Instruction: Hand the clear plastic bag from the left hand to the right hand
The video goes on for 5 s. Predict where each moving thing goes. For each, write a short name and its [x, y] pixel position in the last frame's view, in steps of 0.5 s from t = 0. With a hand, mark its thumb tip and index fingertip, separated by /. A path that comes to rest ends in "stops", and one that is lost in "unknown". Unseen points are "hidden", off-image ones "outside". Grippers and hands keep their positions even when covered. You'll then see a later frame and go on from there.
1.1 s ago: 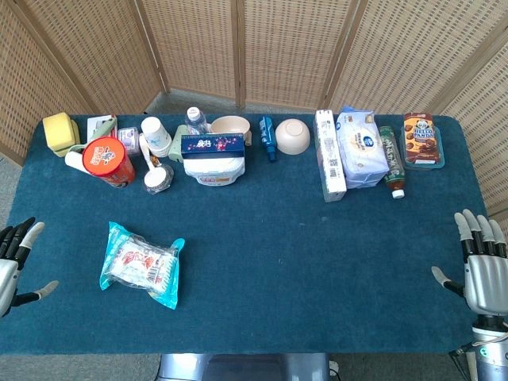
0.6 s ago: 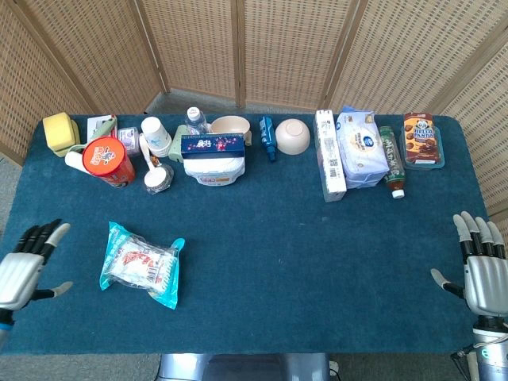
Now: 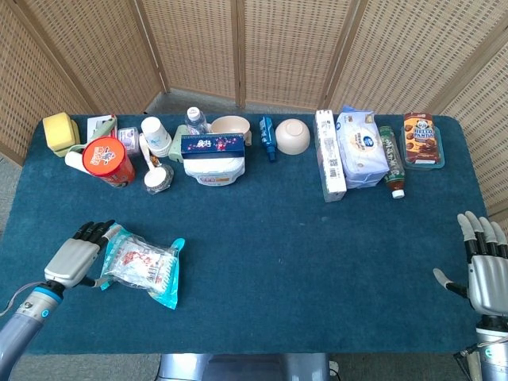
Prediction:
clear plastic bag with teal ends: [142, 265] [141, 265] [143, 267] [153, 264] [174, 246] [207, 237] [239, 238] [261, 234] [267, 233] [267, 238] [267, 247]
left robot hand: [110, 278]/[121, 226] [112, 278]/[127, 230] [115, 275]/[127, 241] [123, 268]/[132, 240] [144, 250]/[151, 225] [175, 237]/[182, 213] [206, 239]/[211, 215] [231, 239]/[230, 217] [240, 239]/[229, 224] [242, 240]/[229, 226] [243, 240]/[238, 227]
right robot hand: [434, 269]/[460, 214] [434, 269]/[459, 215] [430, 271]/[455, 216] [419, 274]/[437, 219] [383, 279]/[390, 224] [339, 279]/[338, 222] [315, 273]/[316, 215] [308, 270]/[313, 208] [294, 269]/[298, 210] [285, 270]/[286, 223] [283, 269]/[283, 241]

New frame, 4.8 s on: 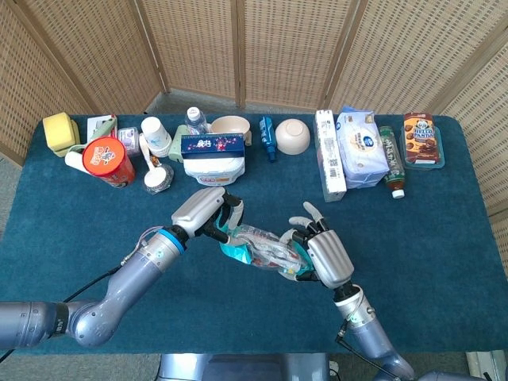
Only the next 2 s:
clear plastic bag with teal ends: [266, 248] [269, 244] [283, 238] [295, 231] [300, 227]
left robot hand: [241, 242]/[231, 228] [246, 236]/[248, 225] [202, 229]/[209, 182] [128, 226]/[127, 159] [56, 228]/[40, 163]
right robot hand: [280, 271]/[281, 241] [287, 266]/[287, 240] [303, 260]/[301, 233] [315, 255]/[314, 226] [321, 252]/[320, 221]

